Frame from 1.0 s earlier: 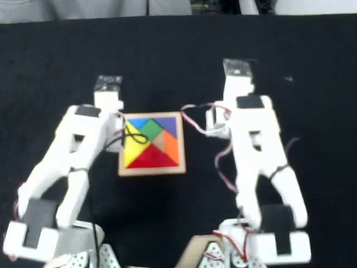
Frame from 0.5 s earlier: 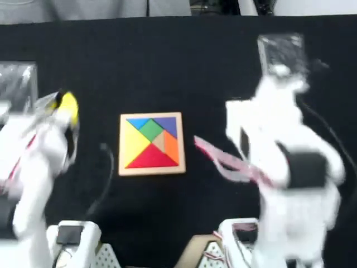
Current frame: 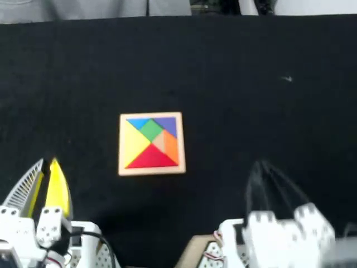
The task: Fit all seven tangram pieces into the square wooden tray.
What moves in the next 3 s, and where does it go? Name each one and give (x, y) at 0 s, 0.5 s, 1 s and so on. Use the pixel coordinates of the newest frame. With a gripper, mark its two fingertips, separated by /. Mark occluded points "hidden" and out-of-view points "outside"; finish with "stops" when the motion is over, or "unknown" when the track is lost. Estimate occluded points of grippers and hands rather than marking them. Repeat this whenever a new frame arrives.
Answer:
left gripper: (43, 159)/(55, 158) (63, 136)/(73, 135) (71, 135)/(79, 133) (86, 179)/(94, 178) (87, 185)/(94, 184) stops
right gripper: (257, 162)/(264, 161) (238, 136)/(244, 135) (218, 132)/(223, 131) (228, 164)/(234, 164) (231, 184)/(237, 184) stops

